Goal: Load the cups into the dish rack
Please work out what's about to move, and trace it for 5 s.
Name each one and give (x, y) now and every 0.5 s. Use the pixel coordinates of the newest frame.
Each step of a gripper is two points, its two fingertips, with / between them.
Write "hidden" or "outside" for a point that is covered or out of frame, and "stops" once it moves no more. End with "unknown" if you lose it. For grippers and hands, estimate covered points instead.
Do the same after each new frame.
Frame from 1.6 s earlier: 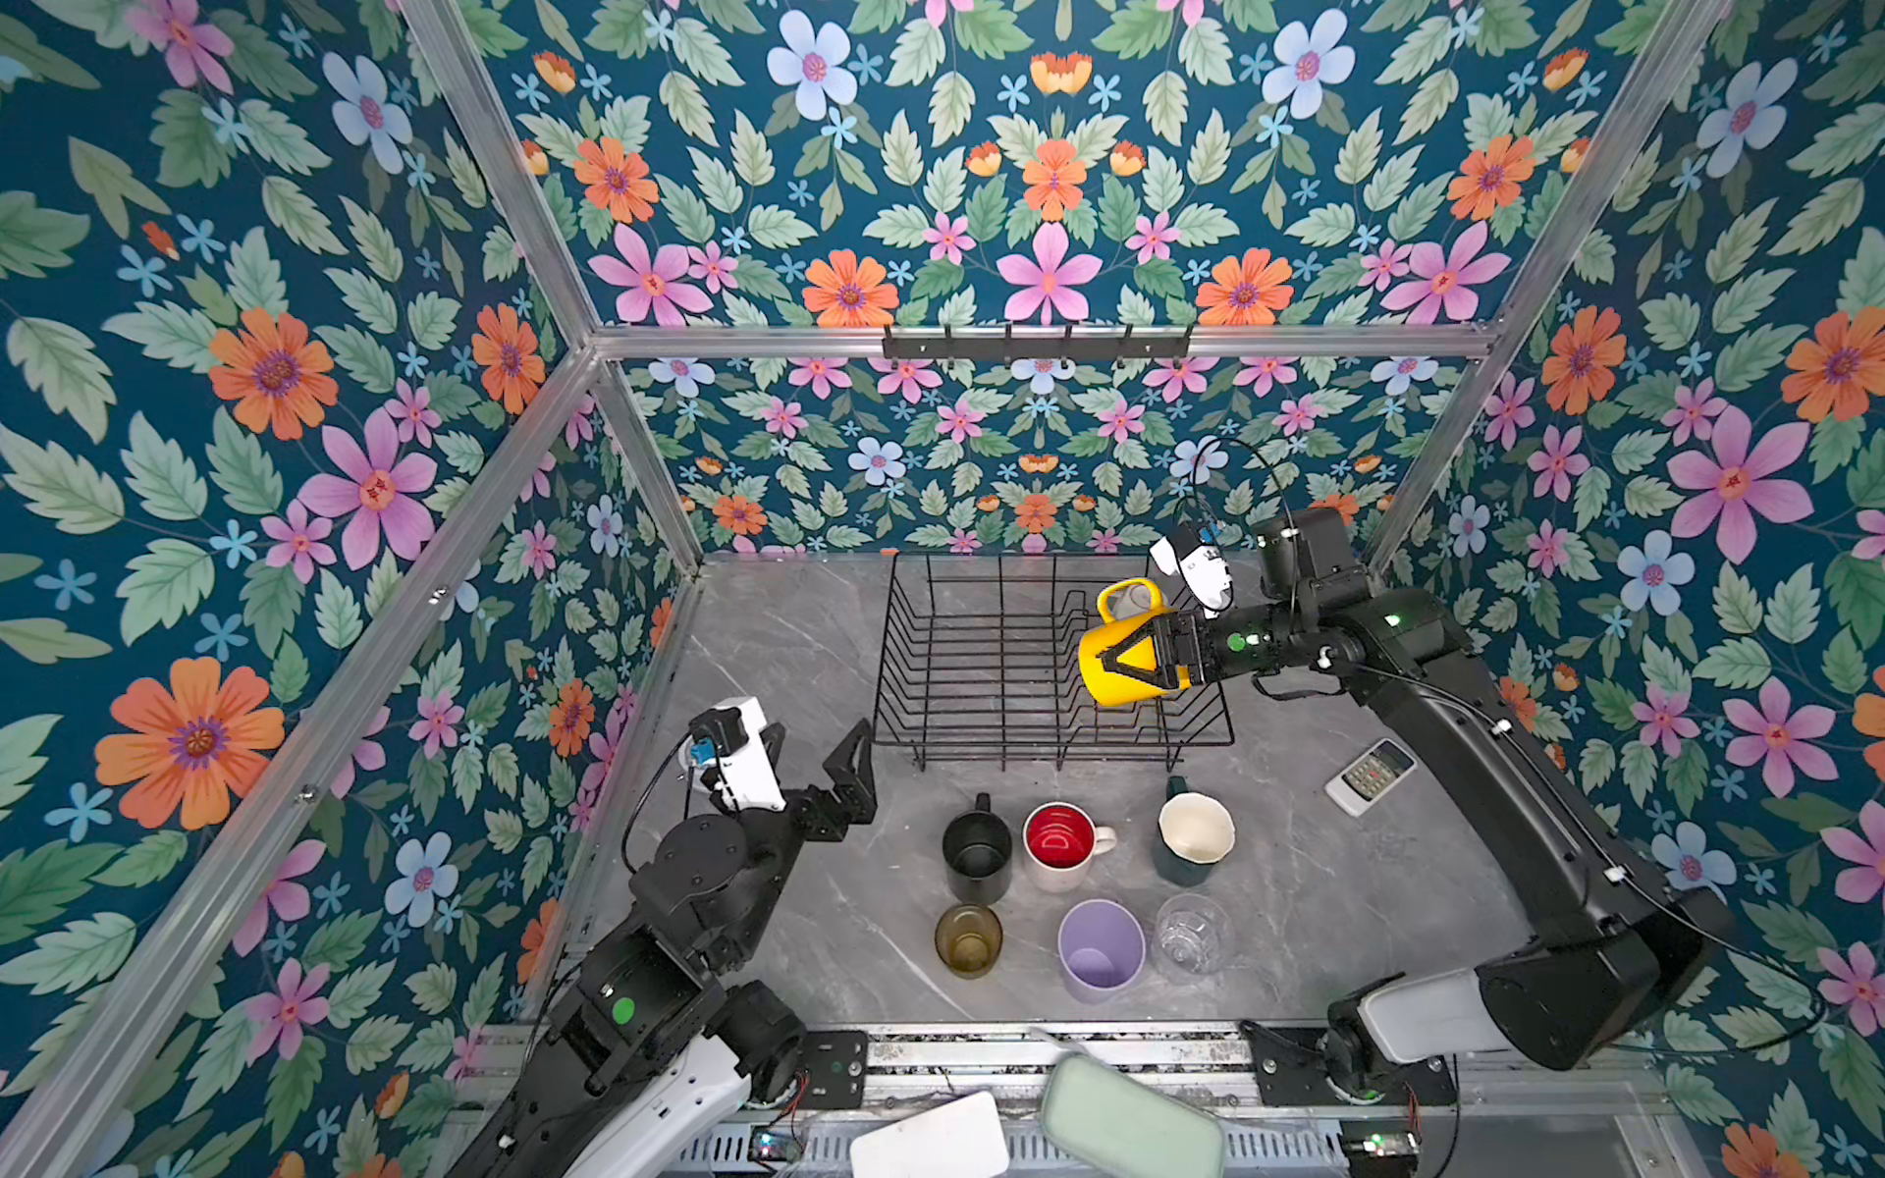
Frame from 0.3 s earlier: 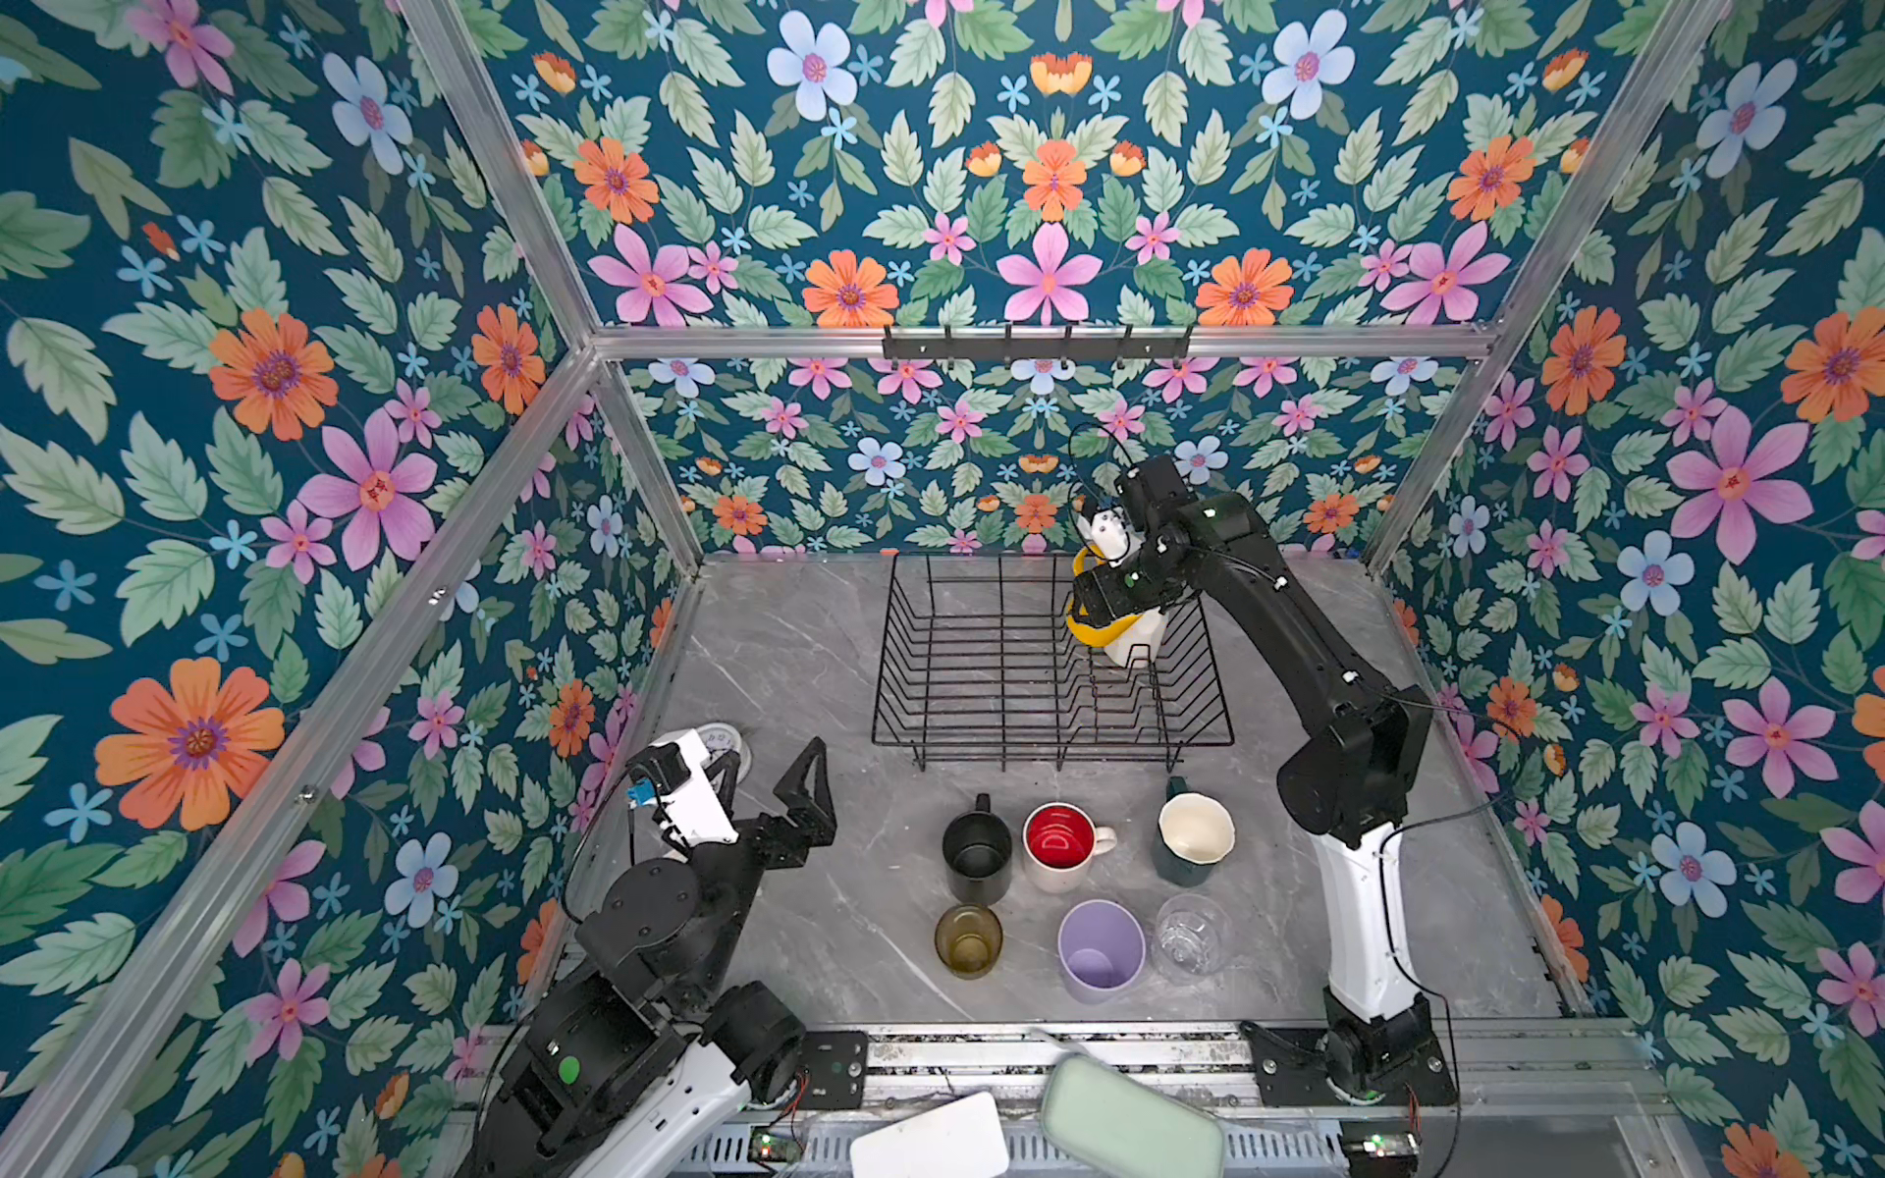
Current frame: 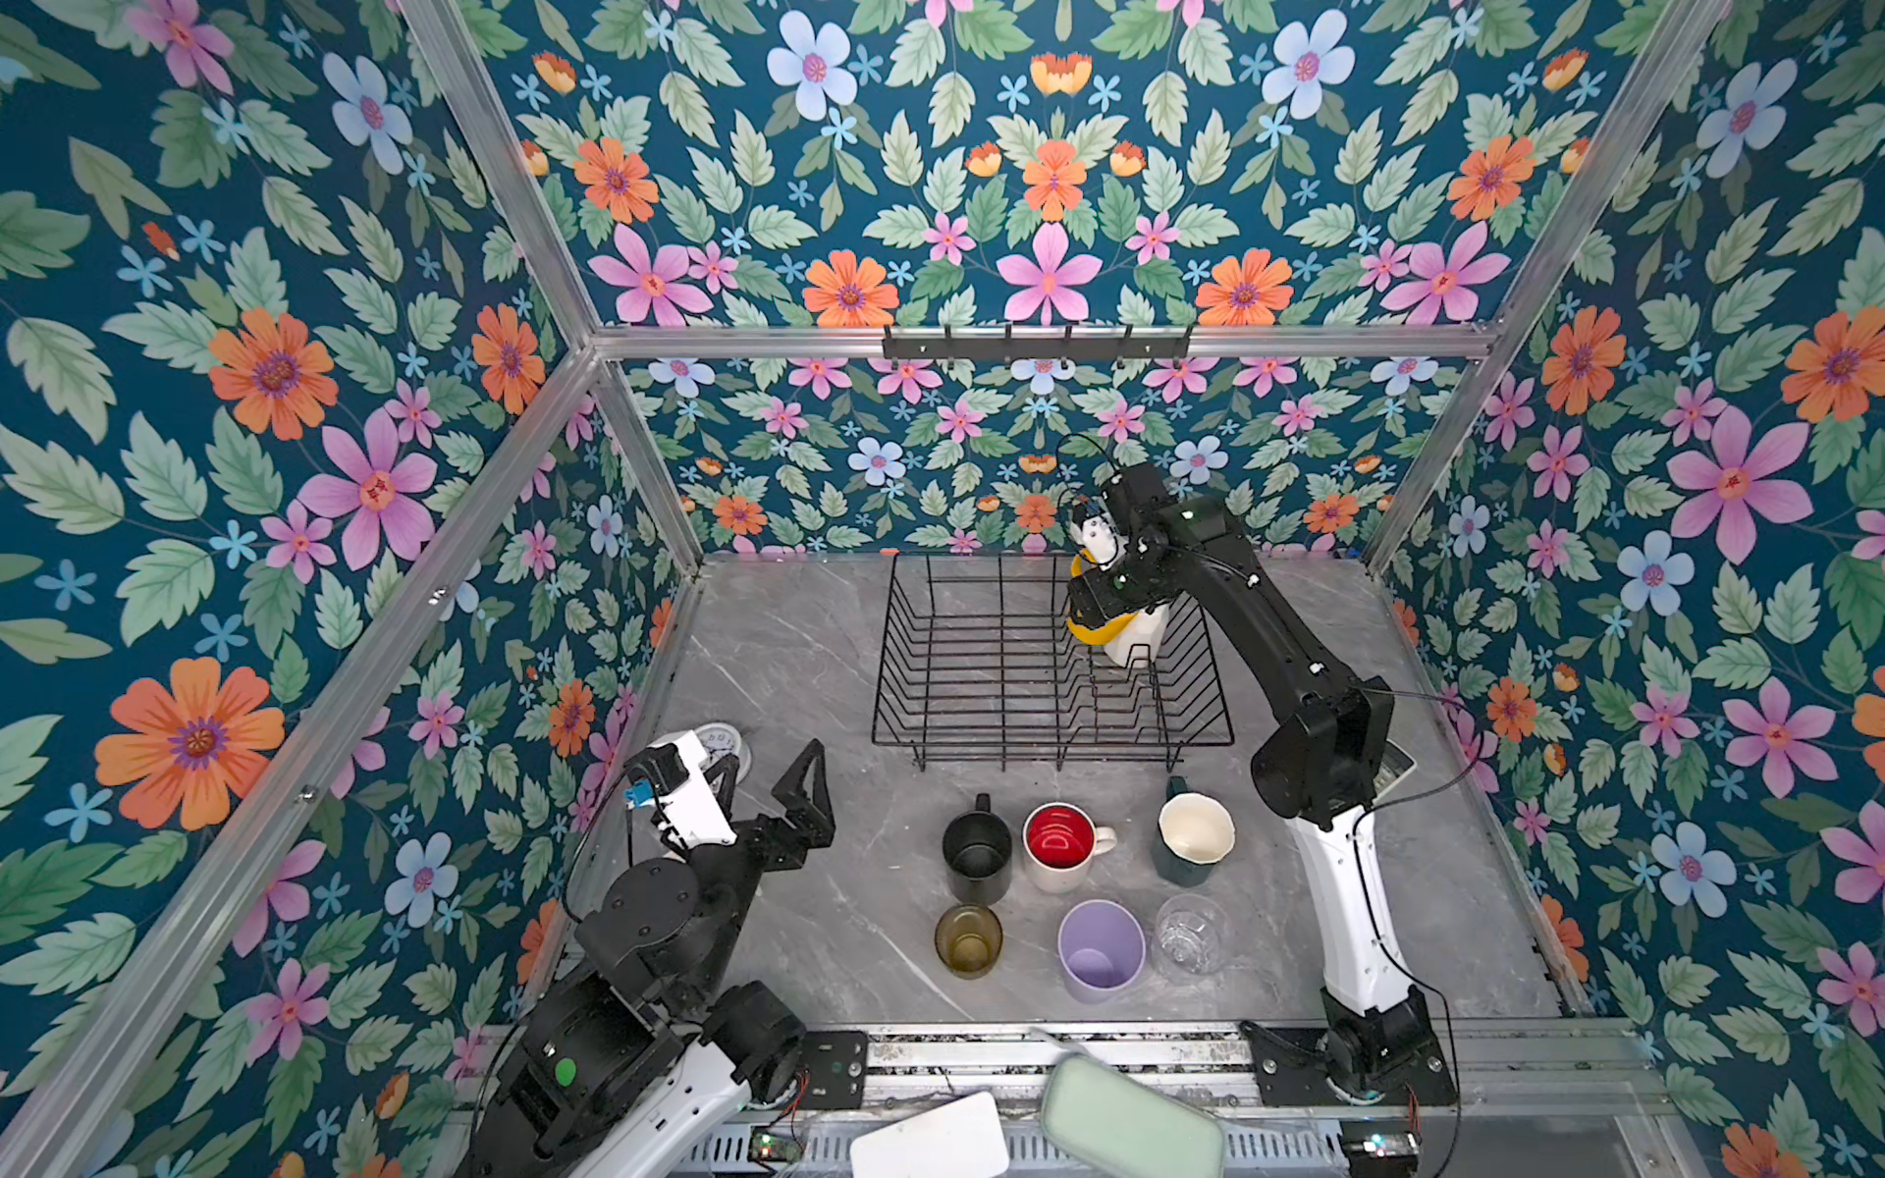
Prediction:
robot's right gripper: (1079, 614)/(1126, 594) (1069, 623)/(1114, 599) (1066, 631)/(1109, 606) (1060, 636)/(1102, 610) stops

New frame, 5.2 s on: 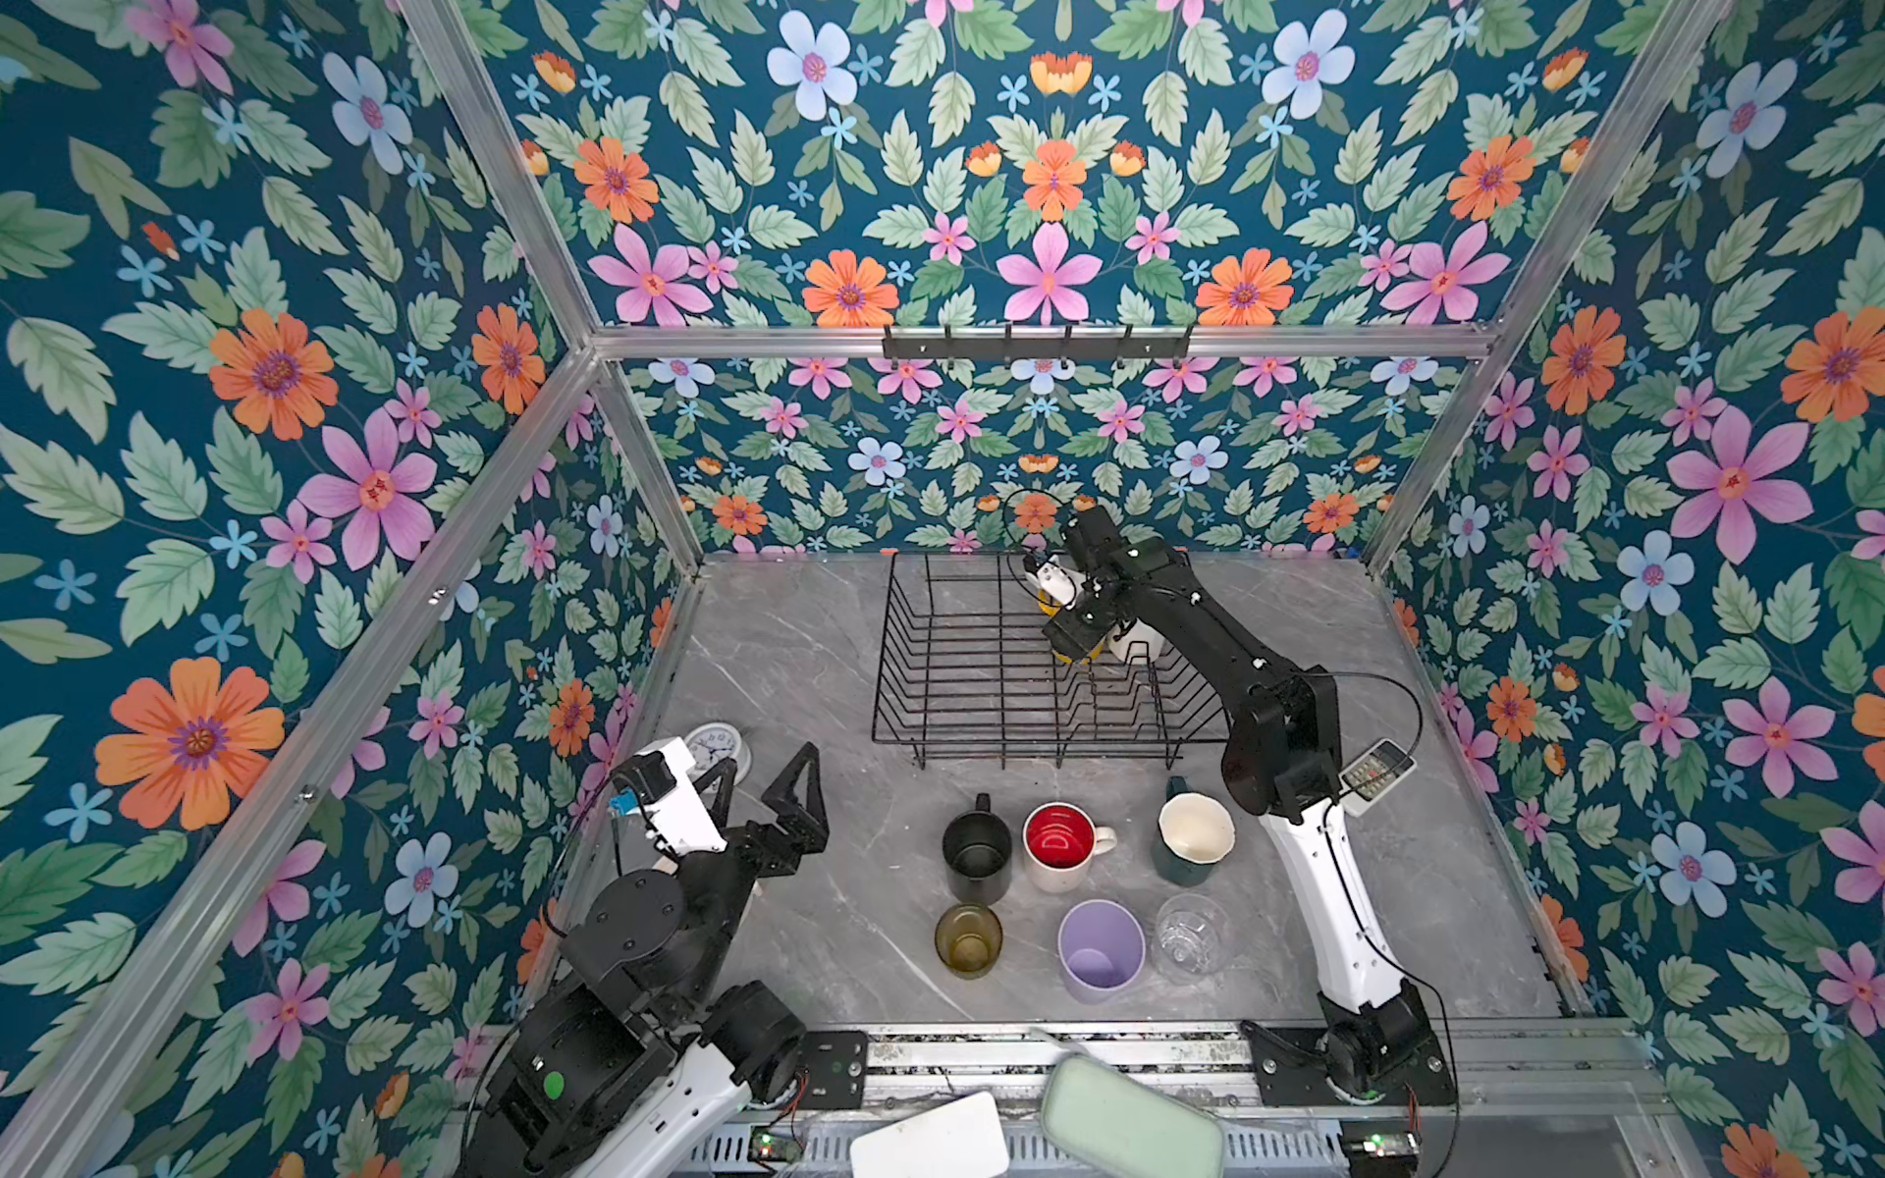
robot's left gripper: (736, 761)/(817, 749) (736, 762)/(815, 749) (736, 763)/(814, 750) (736, 763)/(814, 750) (736, 763)/(814, 750) (735, 762)/(814, 749) (729, 764)/(808, 751) (722, 769)/(802, 750) (794, 761)/(871, 753) (868, 808)/(926, 809) (897, 839)/(945, 841)
robot's right gripper: (1061, 648)/(1096, 610) (1065, 641)/(1098, 601) (1069, 646)/(1103, 606) (1070, 642)/(1104, 602) (1065, 668)/(1096, 629) (1062, 671)/(1095, 630) (1058, 663)/(1097, 616) (1060, 610)/(1116, 571) (1116, 677)/(1183, 657) (1150, 733)/(1218, 720) (1152, 744)/(1221, 733)

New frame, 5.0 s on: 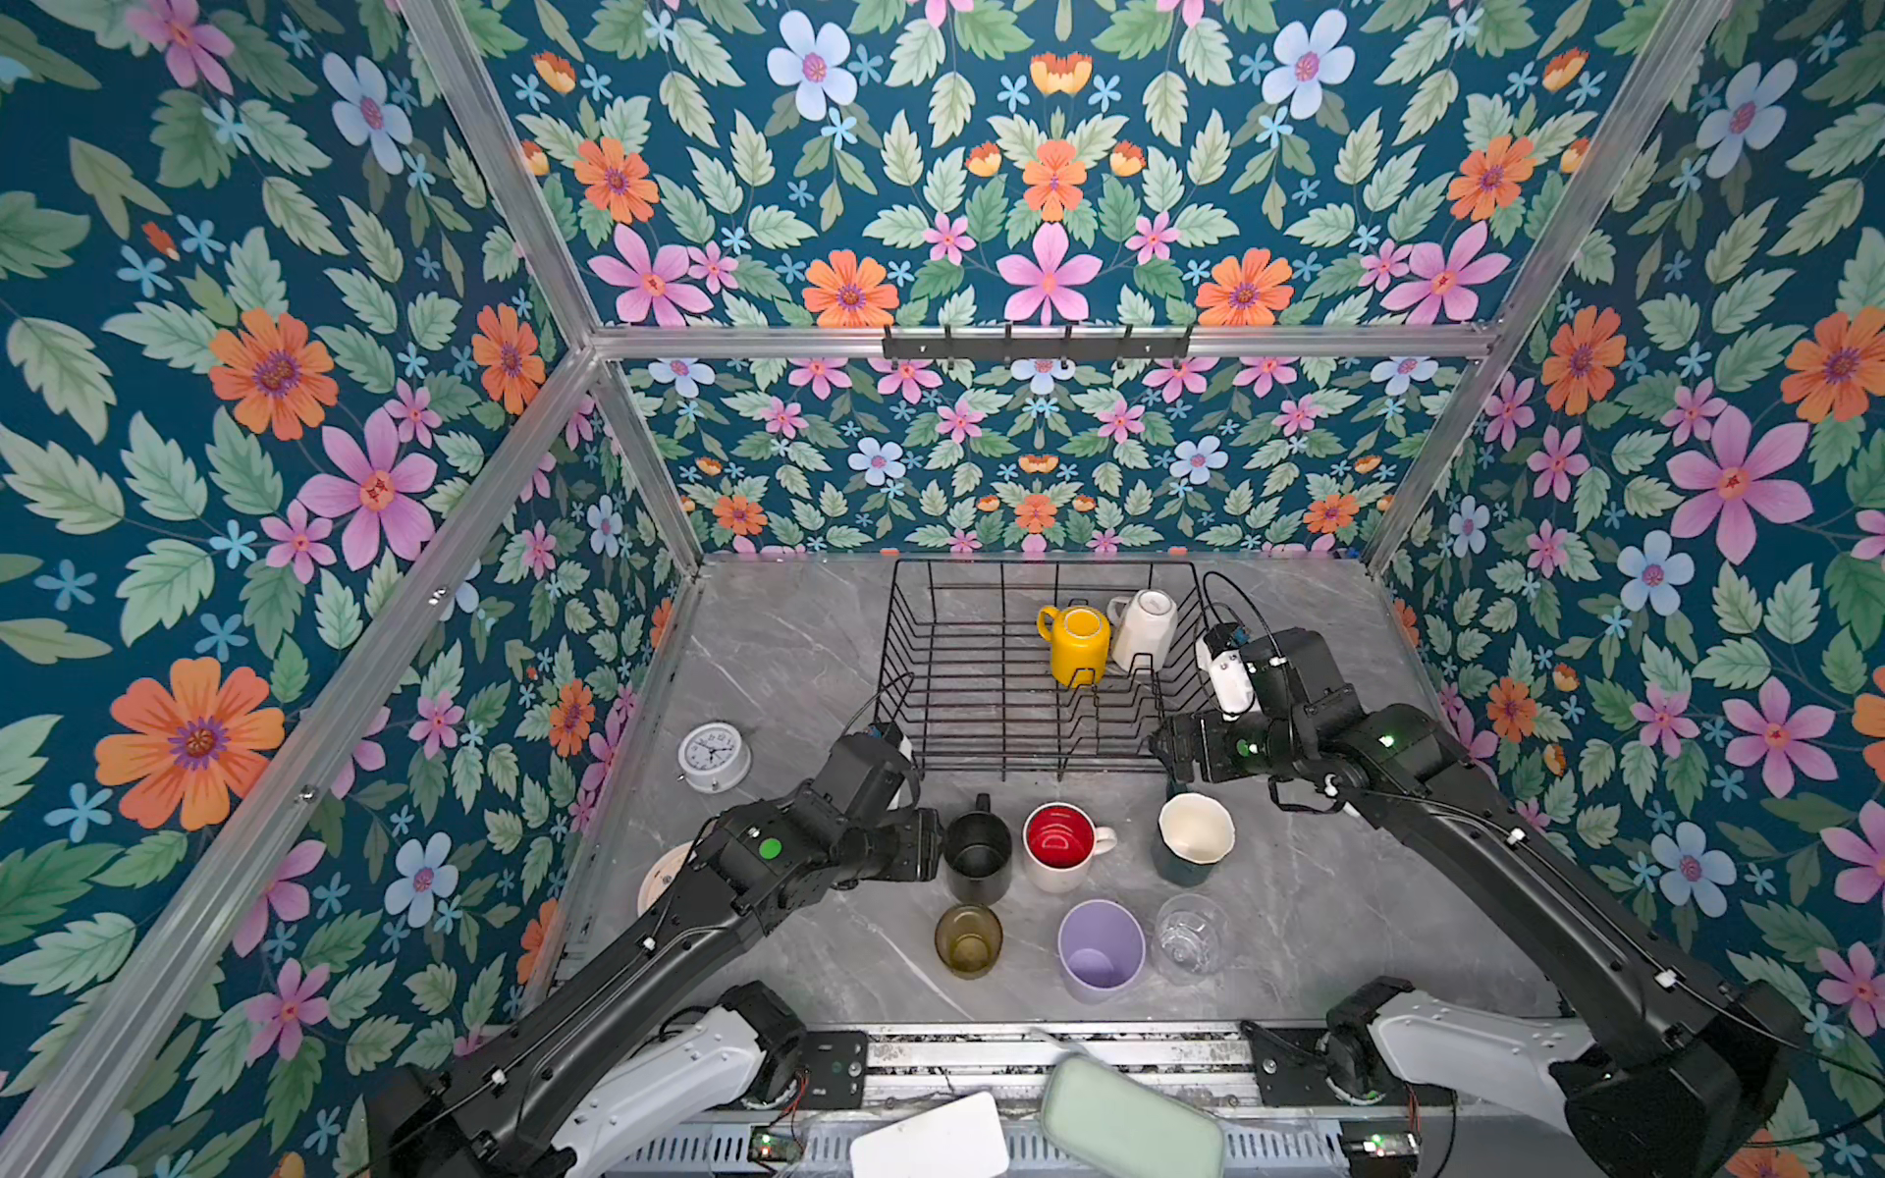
black mug: (978, 851) (978, 851) (978, 851) (978, 851) (978, 849) (978, 848) (987, 816) (996, 785) (1023, 766) (1061, 762) (1074, 760)
robot's left gripper: (897, 839)/(945, 841) (918, 844)/(963, 846) (929, 841)/(969, 843) (937, 843)/(967, 845) (946, 846)/(961, 847) (943, 852)/(947, 852) (897, 808)/(902, 808) (918, 774)/(921, 775) (984, 758)/(987, 760) (1025, 749)/(1027, 750) (1042, 749)/(1043, 750)
robot's right gripper: (1152, 744)/(1221, 733) (1155, 750)/(1223, 738) (1156, 752)/(1224, 741) (1156, 755)/(1224, 743) (1155, 755)/(1223, 743) (1150, 751)/(1217, 739) (1137, 740)/(1200, 728) (1106, 742)/(1148, 728) (1123, 754)/(1146, 730) stops

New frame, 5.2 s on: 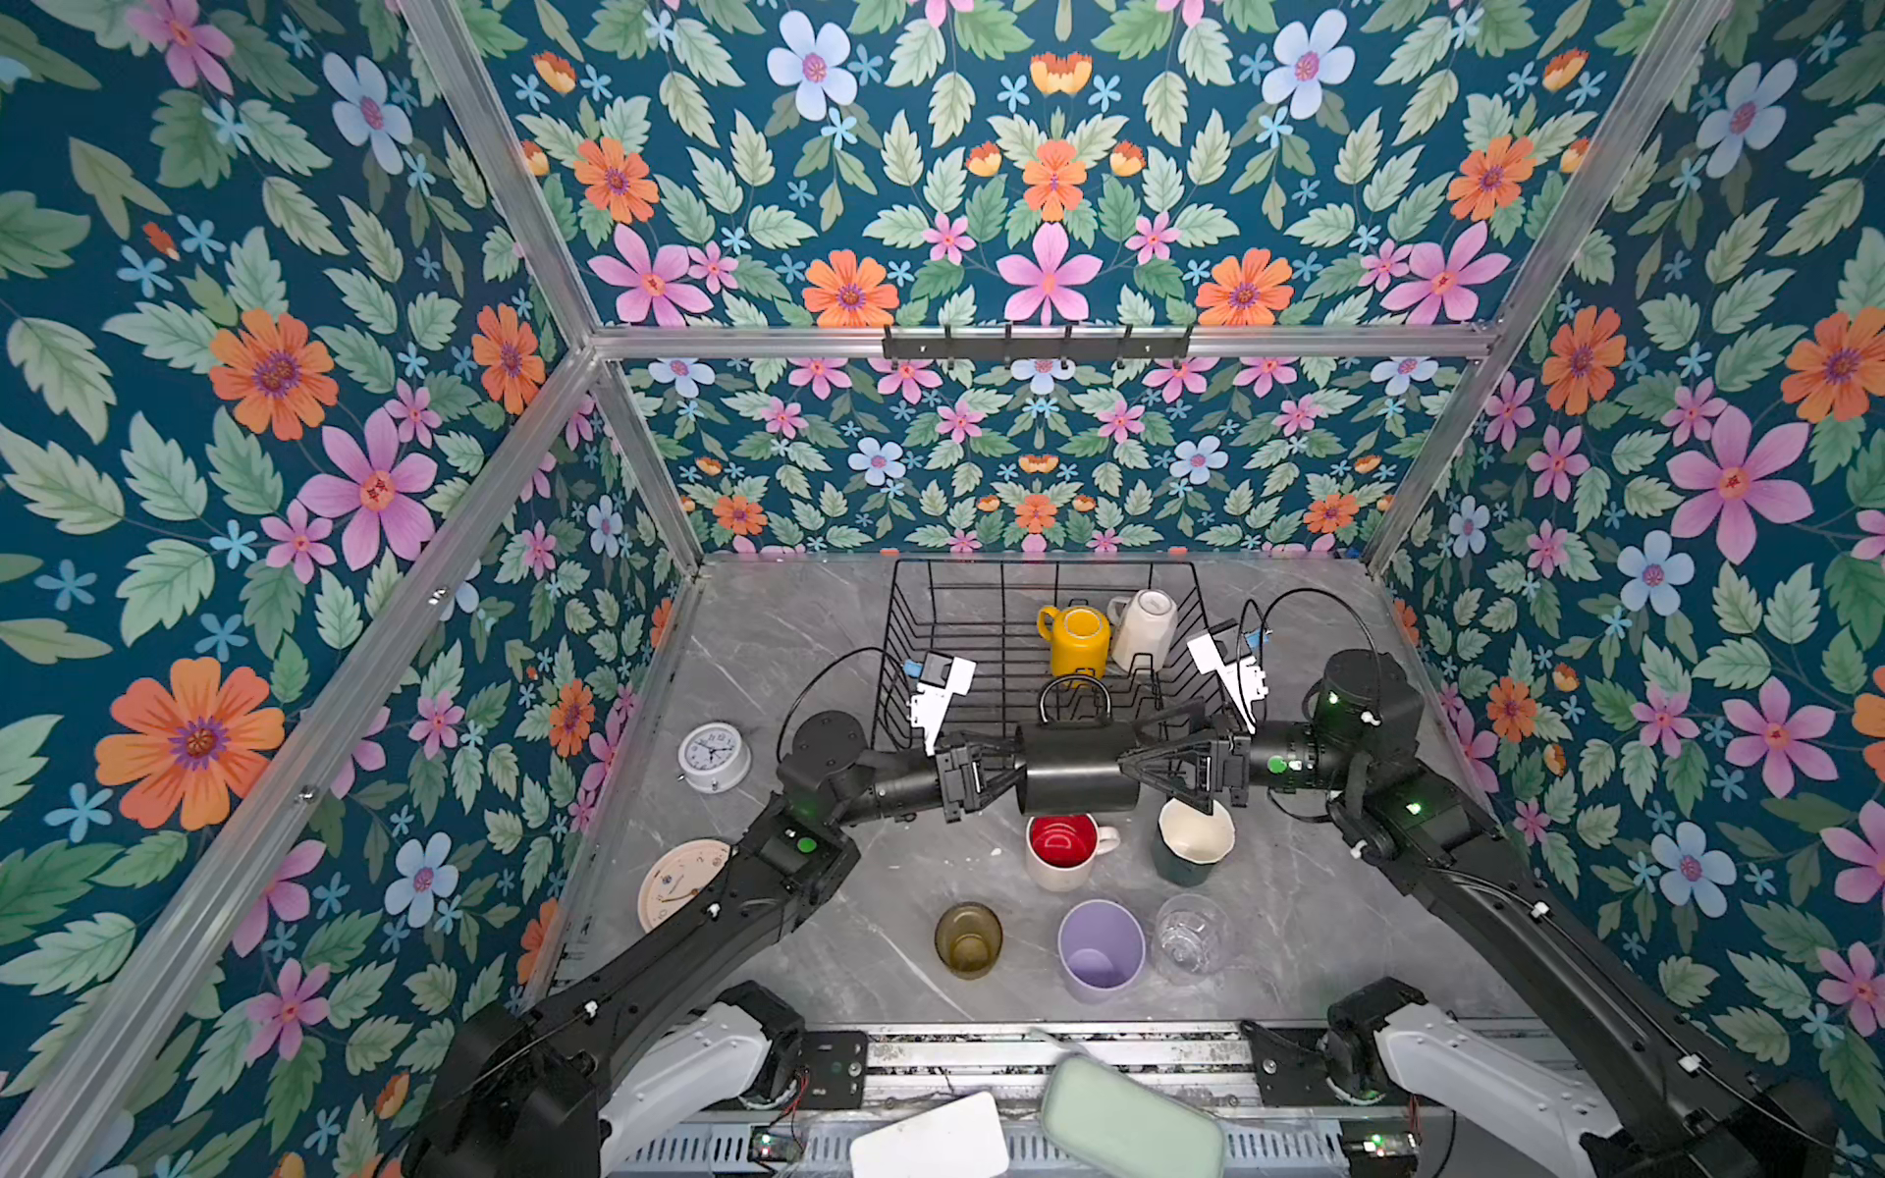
black mug: (1075, 763) (1075, 760) (1075, 760) (1072, 760) (1072, 760) (1078, 745) (1134, 719) (1178, 701) (1185, 693) (1176, 686) (1162, 687)
robot's left gripper: (1042, 750)/(1043, 752) (1046, 751)/(1046, 752) (1046, 751)/(1047, 752) (1046, 754)/(1047, 755) (1046, 754)/(1047, 755) (1040, 746)/(1047, 752) (1004, 727)/(1030, 737) (899, 715)/(954, 710) (843, 728)/(908, 717) (813, 735)/(884, 726) (802, 734)/(877, 727)
robot's right gripper: (1124, 760)/(1126, 728) (1091, 775)/(1092, 742) (1077, 769)/(1076, 740) (1072, 777)/(1067, 749) (1071, 775)/(1068, 749) (1076, 752)/(1083, 734) (1129, 723)/(1150, 713) (1164, 708)/(1212, 699) (1169, 704)/(1224, 683) (1161, 695)/(1209, 660) (1153, 700)/(1192, 659)

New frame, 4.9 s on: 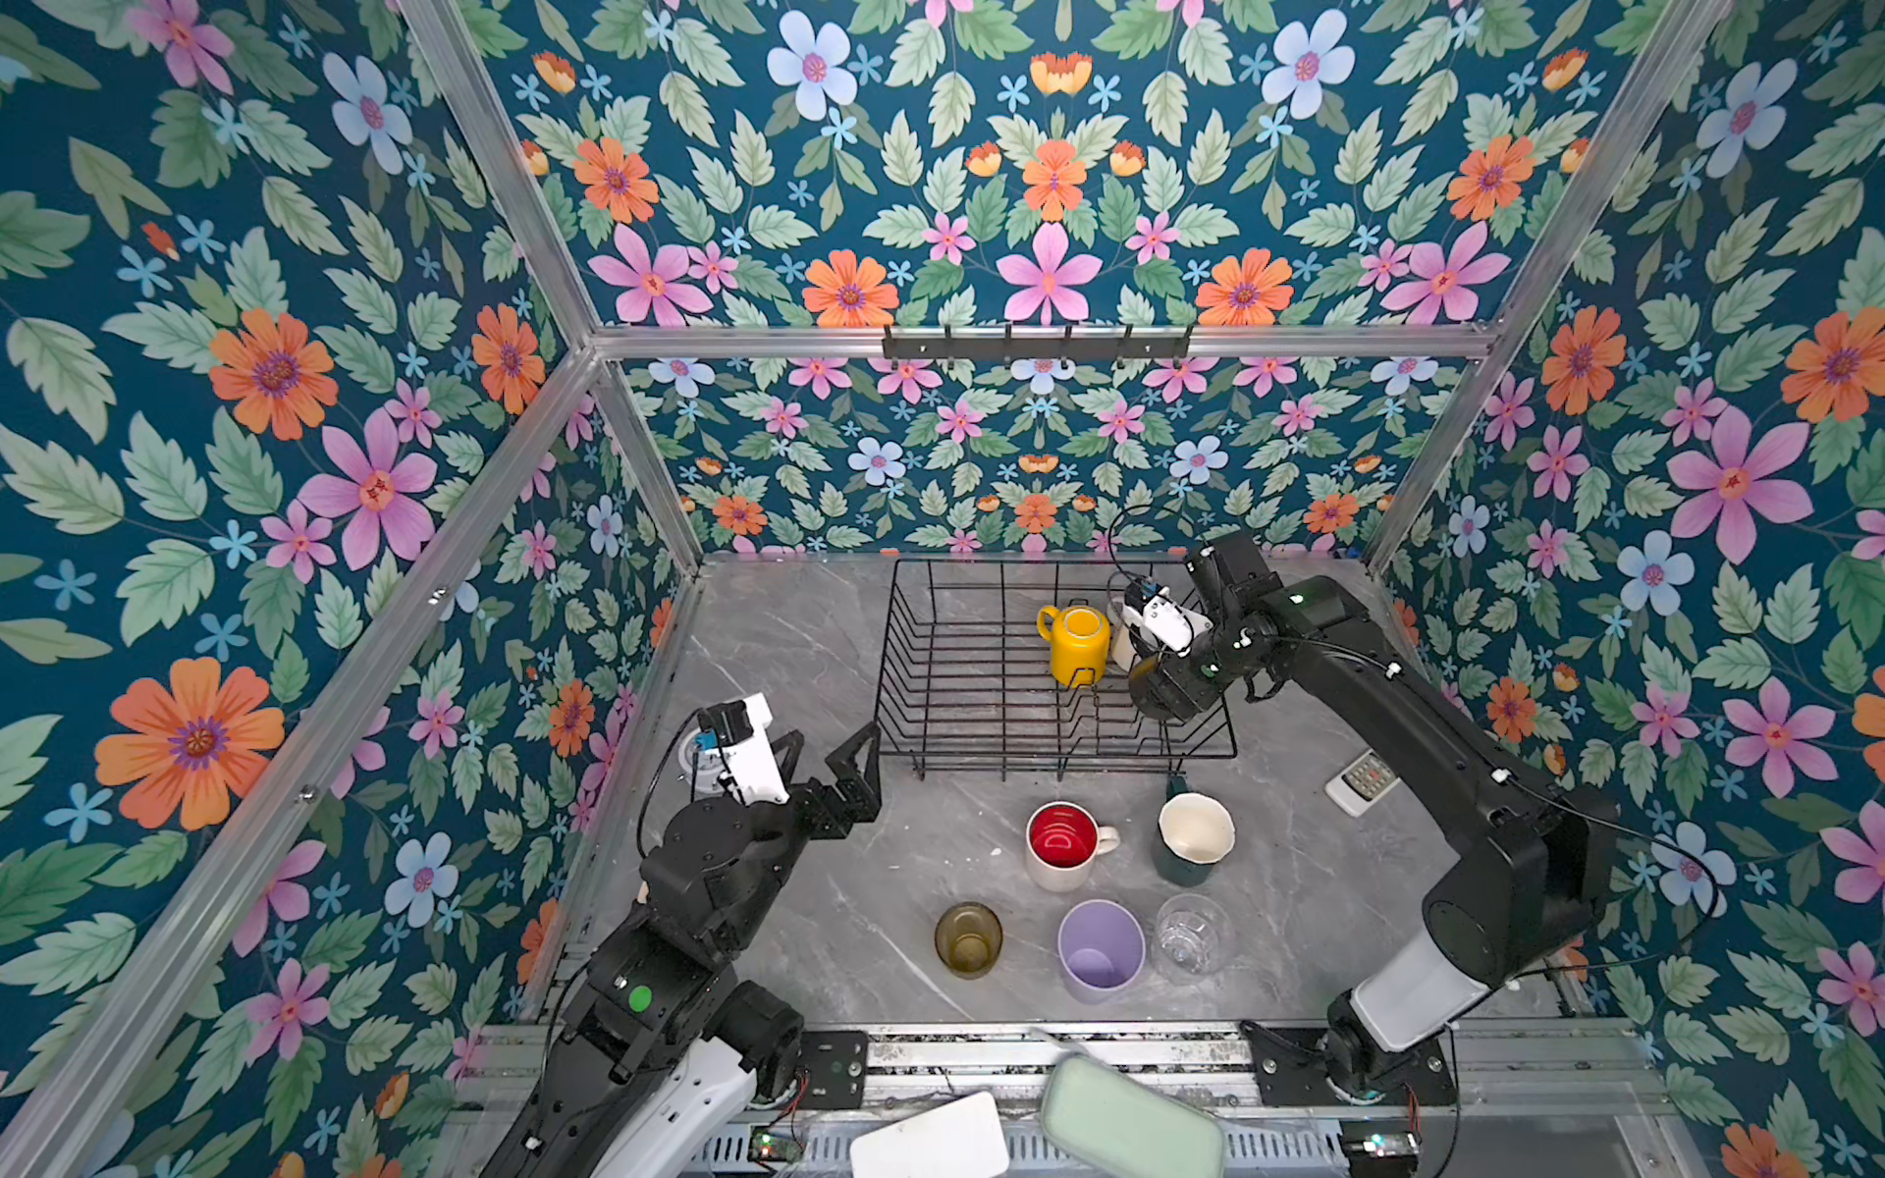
robot's left gripper: (803, 734)/(877, 727) (794, 737)/(868, 728) (786, 741)/(862, 732) (780, 743)/(857, 733) (775, 749)/(852, 738) (775, 750)/(851, 738) (768, 753)/(843, 740) (763, 758)/(837, 742) (752, 758)/(827, 740) (745, 757)/(818, 736) (740, 758)/(812, 736)
robot's right gripper: (1154, 698)/(1194, 657) (1143, 710)/(1179, 672) (1139, 712)/(1175, 675) (1136, 719)/(1173, 684) (1133, 719)/(1171, 686) (1133, 717)/(1172, 686) (1132, 715)/(1176, 680) (1132, 694)/(1185, 661) (1183, 733)/(1235, 722) (1222, 800)/(1260, 798) (1221, 823)/(1251, 823)

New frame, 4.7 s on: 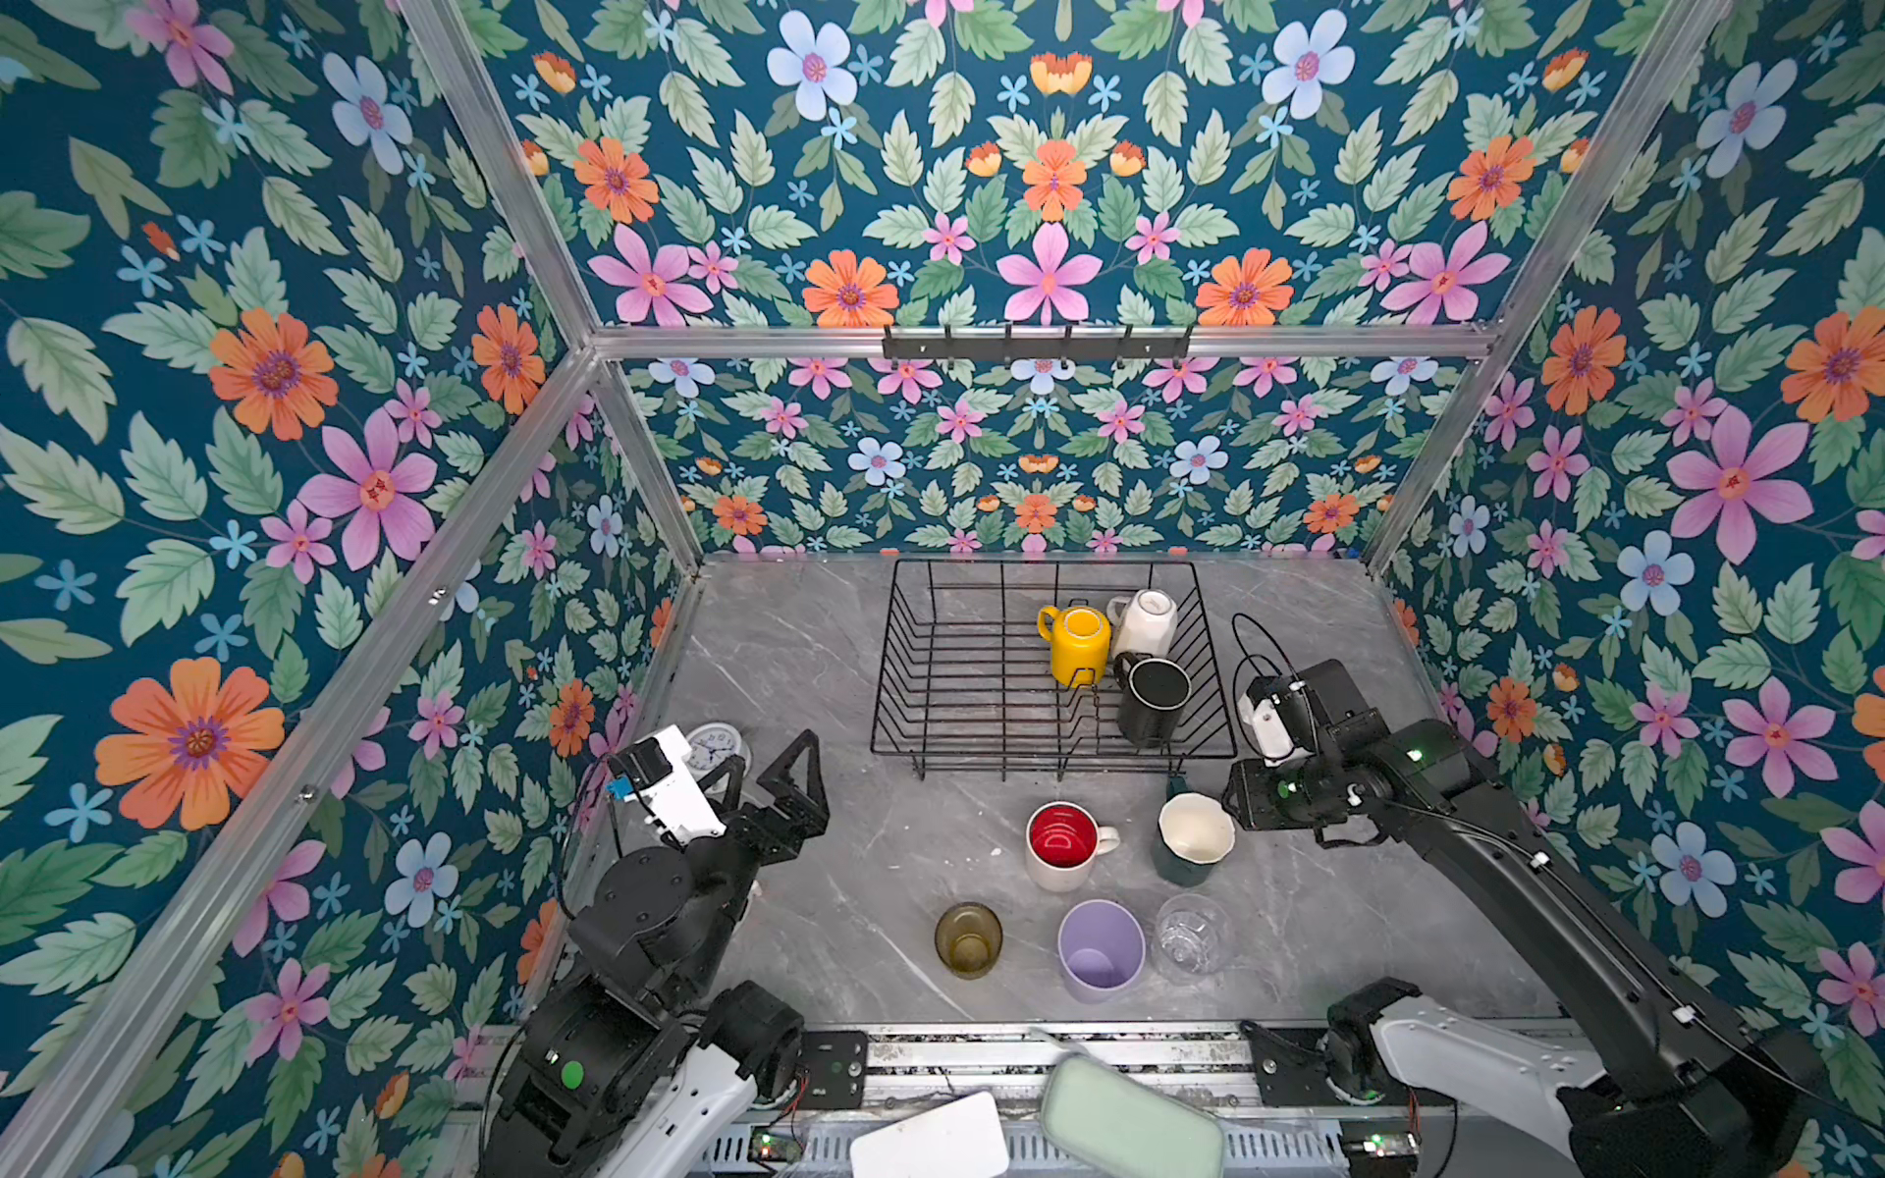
teal mug with cream interior: (1190, 833) (1190, 833) (1190, 833) (1188, 826) (1200, 808) (1187, 779) (1133, 766) (1087, 761) (1048, 765) (1009, 778) (993, 779)
robot's left gripper: (744, 758)/(816, 736) (743, 755)/(815, 733) (754, 750)/(826, 730) (768, 744)/(839, 725) (789, 733)/(857, 718) (852, 725)/(913, 725) (960, 738)/(996, 761) (996, 749)/(1010, 786) (1003, 757)/(1009, 798) (1003, 760)/(1005, 808) (1002, 764)/(1001, 813)
robot's right gripper: (1222, 804)/(1257, 803) (1225, 832)/(1253, 832) (1213, 826)/(1235, 827) (1217, 823)/(1224, 823) (1235, 816)/(1241, 816) (1234, 783)/(1240, 782) (1168, 753)/(1171, 752) (1122, 745)/(1124, 743) (1081, 748)/(1082, 746) (1036, 761)/(1037, 759) (1021, 760)/(1022, 758)

